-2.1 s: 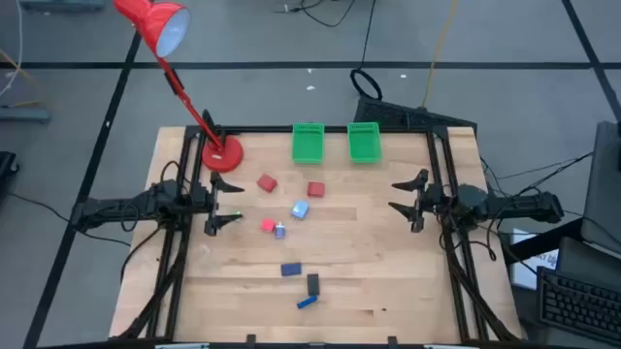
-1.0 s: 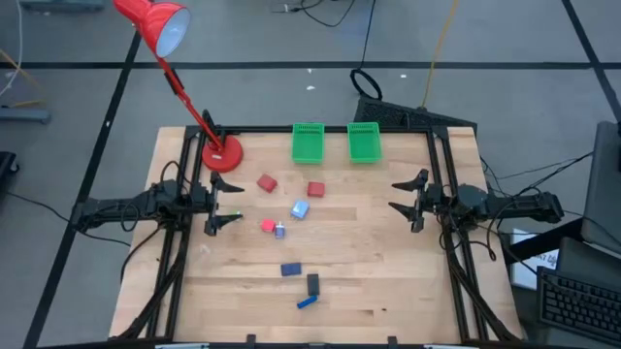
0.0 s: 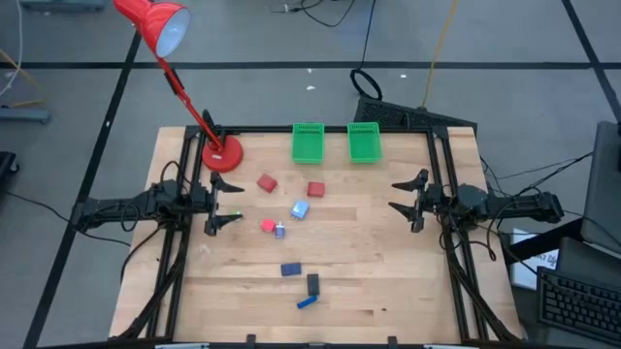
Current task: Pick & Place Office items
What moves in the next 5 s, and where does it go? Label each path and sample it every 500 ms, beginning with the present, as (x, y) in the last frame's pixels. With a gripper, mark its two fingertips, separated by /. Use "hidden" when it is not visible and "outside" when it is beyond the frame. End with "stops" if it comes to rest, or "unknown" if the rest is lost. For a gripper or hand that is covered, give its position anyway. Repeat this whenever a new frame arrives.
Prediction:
robot's left gripper: (245, 191)/(243, 216) (245, 191)/(243, 216) (245, 191)/(243, 216) (245, 191)/(243, 216) (245, 191)/(243, 216) (245, 191)/(243, 215) (244, 191)/(242, 215) (241, 188)/(235, 210) (247, 177)/(250, 191) (247, 171)/(262, 181) (256, 175)/(272, 185)

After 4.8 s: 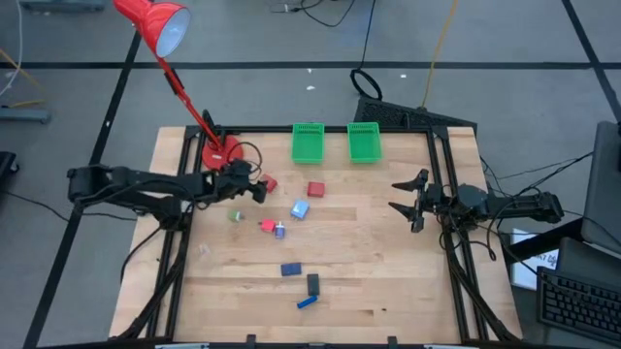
red block: (267, 182) (267, 182) (267, 182) (267, 182) (274, 180) (288, 184) (294, 200) (303, 217) (322, 234) (325, 237) (326, 238)
robot's left gripper: (252, 173)/(269, 182) (259, 178)/(274, 189) (259, 180)/(274, 192) (261, 181)/(272, 189) (268, 176)/(278, 184) (287, 184)/(292, 196) (292, 200)/(294, 214) (303, 217)/(302, 229) (323, 232)/(321, 245) stops
robot's right gripper: (387, 206)/(389, 190) (387, 206)/(389, 190) (387, 206)/(389, 190) (387, 206)/(389, 190) (387, 206)/(389, 190) (387, 206)/(389, 190) (387, 206)/(390, 189) (388, 198)/(391, 185) (373, 216)/(374, 200) (339, 235)/(338, 218) (322, 243)/(320, 231)

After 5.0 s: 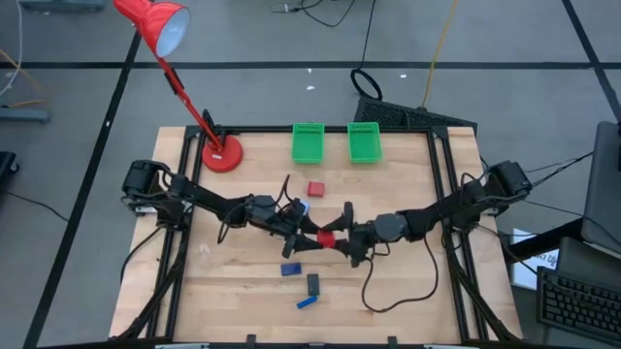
red block: (326, 238) (326, 238) (340, 228) (350, 209) (360, 190) (368, 170) (366, 149) (367, 138) (365, 141) (360, 143) (360, 143)
robot's left gripper: (326, 234)/(324, 246) (326, 230)/(323, 243) (319, 207)/(311, 222) (273, 174)/(278, 195) (249, 171)/(256, 189) (240, 166)/(250, 183) stops
robot's right gripper: (322, 243)/(320, 231) (323, 238)/(322, 232) (337, 229)/(337, 222) (355, 208)/(356, 201) (360, 193)/(362, 187) (362, 171)/(365, 167) (360, 152)/(364, 149) (364, 139)/(369, 137) (363, 142)/(370, 138) (354, 143)/(362, 137) (343, 162)/(345, 153)

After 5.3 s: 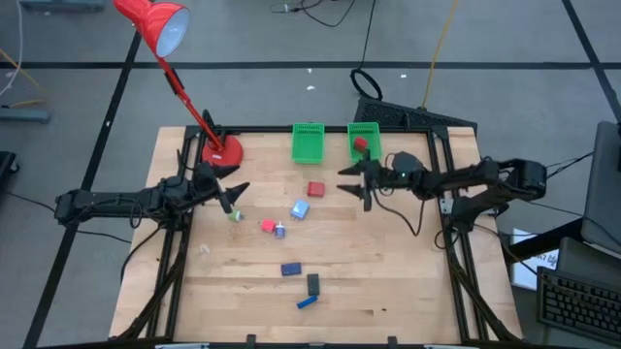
robot's left gripper: (240, 167)/(250, 183) (241, 167)/(250, 183) (248, 179)/(255, 192) (248, 213)/(253, 227) (229, 211)/(235, 224) (235, 209)/(240, 221) (235, 213)/(238, 223) (235, 213)/(239, 222) (235, 213)/(240, 223) (236, 214)/(240, 222) (250, 213)/(253, 220)

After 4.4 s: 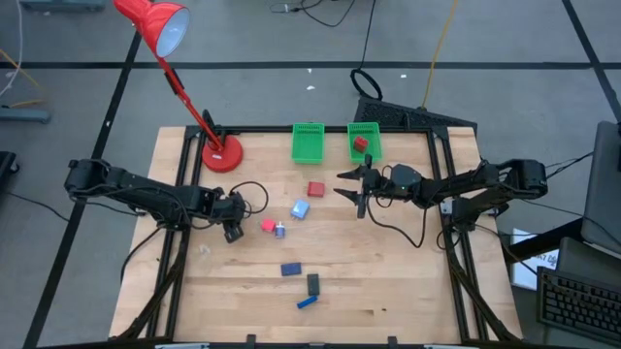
small green and white bottle: hidden hidden (278, 201) (283, 189) (289, 177) (293, 172) (291, 175) (291, 181) (293, 185) (305, 191) (316, 190)
robot's left gripper: (236, 214)/(239, 221) (243, 214)/(246, 220) (277, 202)/(279, 209) (285, 186)/(287, 194) (292, 171)/(295, 179) (296, 168)/(297, 178) (295, 172)/(296, 181) (296, 180)/(296, 189) (297, 183)/(297, 192) (314, 190)/(314, 199) (320, 187)/(320, 196)
robot's right gripper: (334, 189)/(336, 177) (334, 189)/(336, 177) (334, 189)/(336, 177) (334, 187)/(336, 176) (334, 181)/(337, 169) (325, 169)/(328, 157) (317, 186)/(318, 173) (315, 198)/(316, 185) (312, 195)/(315, 178) (312, 199)/(311, 183) (311, 195)/(311, 184)

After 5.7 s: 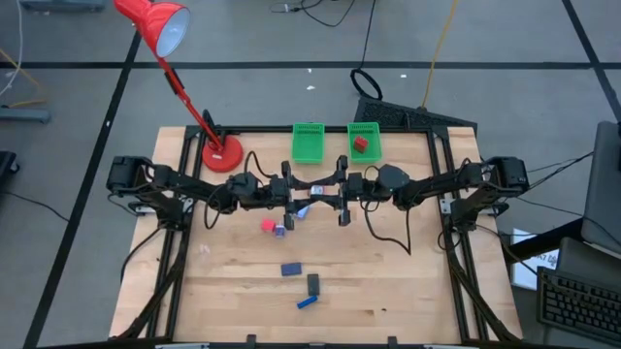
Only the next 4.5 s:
robot's left gripper: (320, 187)/(320, 197) (320, 188)/(320, 198) (319, 190)/(320, 199) (319, 189)/(320, 198) (319, 188)/(320, 198) (315, 181)/(317, 198) (308, 174)/(311, 192) stops
robot's right gripper: (311, 194)/(311, 186) (311, 194)/(311, 186) (313, 197)/(312, 185) (314, 195)/(314, 187) (314, 188)/(314, 188) (322, 177)/(322, 177) (347, 145)/(347, 145) (354, 141)/(354, 141) stops

